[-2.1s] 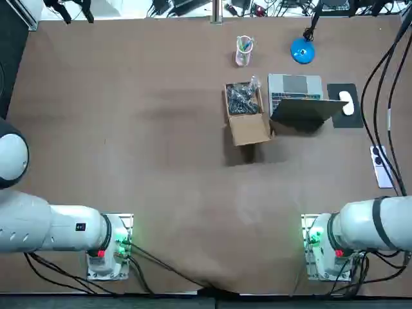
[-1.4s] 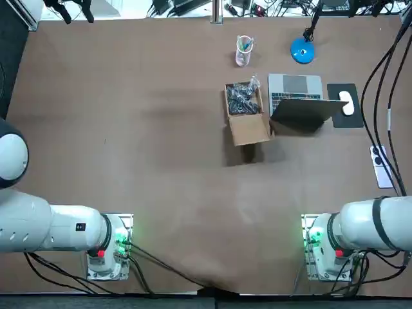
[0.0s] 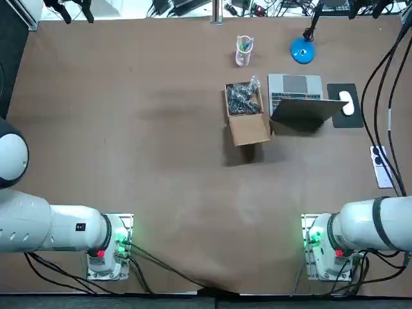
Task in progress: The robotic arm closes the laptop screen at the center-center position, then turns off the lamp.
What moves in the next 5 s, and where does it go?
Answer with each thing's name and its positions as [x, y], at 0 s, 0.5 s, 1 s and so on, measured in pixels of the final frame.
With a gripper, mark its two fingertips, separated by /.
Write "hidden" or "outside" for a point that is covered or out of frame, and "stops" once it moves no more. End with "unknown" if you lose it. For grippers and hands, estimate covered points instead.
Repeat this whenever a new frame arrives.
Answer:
right gripper: [350, 19]/[374, 17] [351, 27]/[375, 26] [351, 66]/[364, 65] [344, 97]/[348, 96] [335, 103]/[339, 103] [326, 110]/[330, 110] [318, 115]/[322, 115] [313, 113]/[317, 114] [311, 104]/[315, 105] [308, 92]/[312, 93] [305, 82]/[309, 83]

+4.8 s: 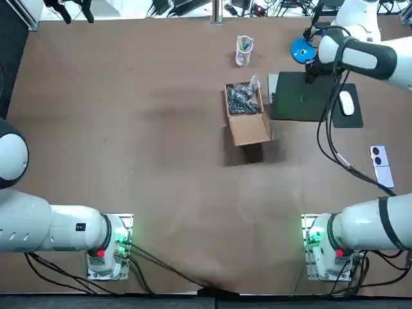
right gripper: [306, 82]/[310, 83] [302, 82]/[306, 82] [299, 81]/[303, 81] [297, 79]/[301, 79] [297, 74]/[301, 75] [299, 68]/[303, 68] [301, 60]/[305, 60] [302, 55]/[306, 55] [304, 49]/[307, 49] [302, 50]/[305, 51] [300, 52]/[304, 53]

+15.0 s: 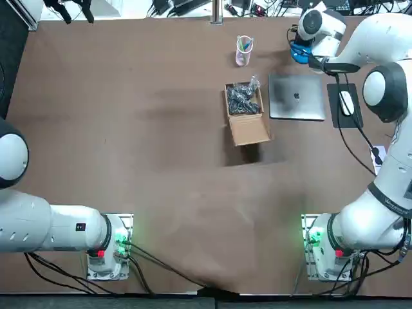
right gripper: [301, 46]/[305, 47] [299, 45]/[303, 46] [299, 49]/[303, 49] [299, 53]/[302, 54] [298, 51]/[302, 52] [297, 49]/[301, 50] [301, 46]/[312, 45] [305, 42]/[324, 41] [323, 40]/[346, 38] [351, 37]/[376, 36] [354, 37]/[379, 36]

